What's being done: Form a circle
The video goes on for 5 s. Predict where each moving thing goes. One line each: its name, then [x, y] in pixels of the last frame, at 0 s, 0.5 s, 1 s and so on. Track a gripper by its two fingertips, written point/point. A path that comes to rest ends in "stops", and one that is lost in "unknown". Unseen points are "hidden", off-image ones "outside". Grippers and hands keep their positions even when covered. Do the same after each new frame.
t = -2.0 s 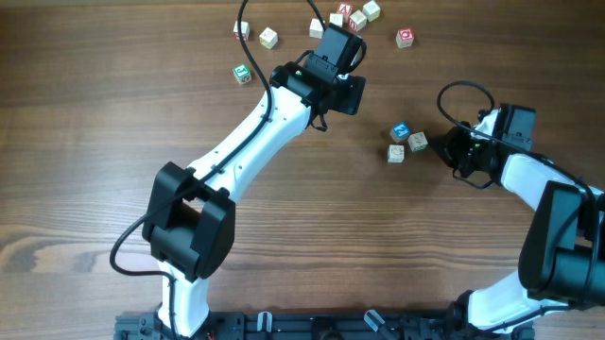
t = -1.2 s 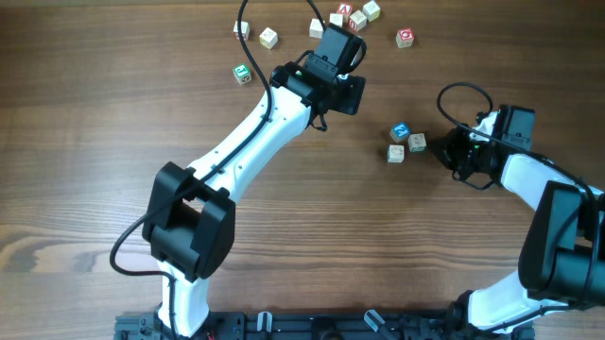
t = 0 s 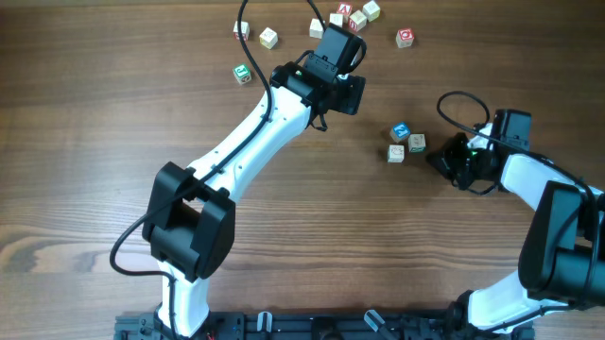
robot's left gripper: [327, 84]/[355, 92] [327, 84]/[355, 92] [327, 84]/[355, 92] [327, 84]/[355, 92] [330, 103]/[362, 113] [372, 139]/[406, 159] [376, 143]/[412, 160] [380, 148]/[405, 156] [386, 154]/[395, 158] [392, 155]/[401, 159] [392, 152]/[402, 158]
robot's right gripper: [427, 158]/[427, 158] [427, 152]/[427, 152] [426, 150]/[426, 150] [429, 161]/[429, 161] [460, 150]/[461, 152] [464, 139]/[483, 156] stops

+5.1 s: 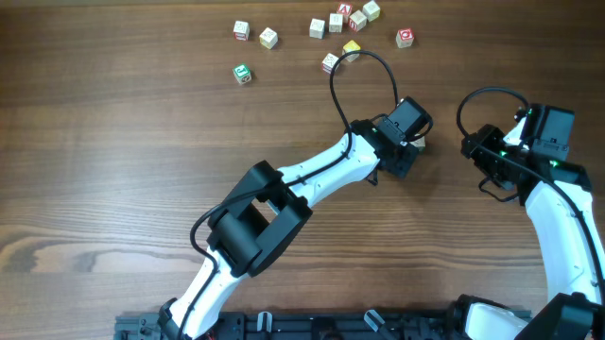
robot's left gripper: [393, 151]/[403, 157] [392, 149]/[403, 155] [384, 145]/[408, 161] [334, 85]/[365, 91] [314, 85]/[318, 85] [297, 80]/[303, 79] [294, 87]/[302, 85] stops
robot's right gripper: [464, 140]/[482, 157] [464, 140]/[482, 157] [464, 140]/[482, 157] [451, 140]/[461, 148] [405, 139]/[410, 141] [375, 140]/[379, 141] [382, 144]/[383, 144] [379, 148]/[380, 148] [383, 150]/[384, 150] [386, 147]/[386, 147] [381, 153]/[382, 153]

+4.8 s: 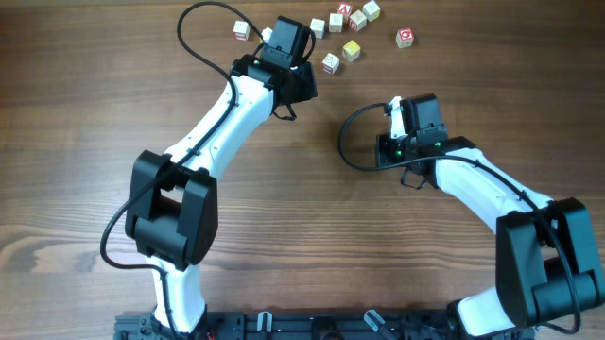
robot's right gripper: [381, 146]/[381, 146] [384, 155]/[385, 155] [385, 155]/[385, 155] [391, 156]/[391, 156] [395, 170]/[395, 170] [406, 114]/[406, 114] [388, 107]/[388, 107] [386, 111]/[386, 111] [387, 105]/[388, 105] [381, 108]/[382, 108] [383, 117]/[384, 116]

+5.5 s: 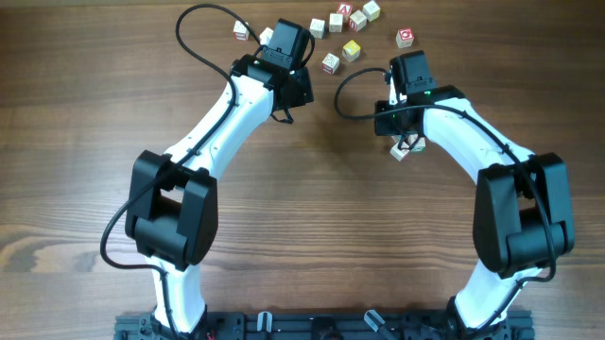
robot's left gripper: [289, 94]/[296, 92] [289, 94]/[296, 92] [289, 94]/[296, 92] [289, 94]/[296, 92] [289, 94]/[296, 92] [287, 91]/[293, 90] [268, 111]/[273, 111] [185, 152]/[255, 141] stops
robot's right gripper: [387, 121]/[387, 121] [389, 124]/[389, 124] [389, 125]/[390, 125] [389, 125]/[390, 125] [389, 119]/[389, 119] [450, 91]/[467, 95] [515, 123]/[581, 145] [527, 154]/[594, 178] [565, 169]/outside [462, 164]/[510, 169] [450, 169]/[495, 175]

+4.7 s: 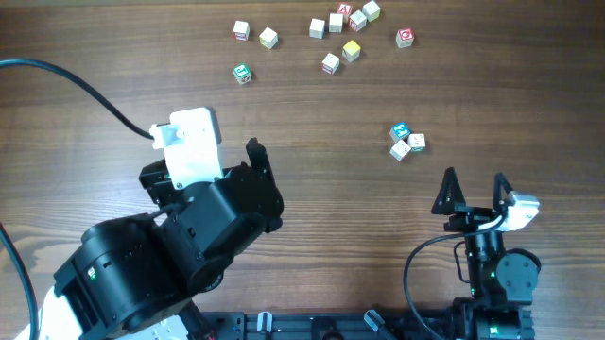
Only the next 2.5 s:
robot's left gripper: [185, 152]/[255, 141] [185, 152]/[255, 141] [166, 140]/[220, 111] [158, 168]/[203, 160] [156, 184]/[202, 177] [160, 182]/[208, 179]

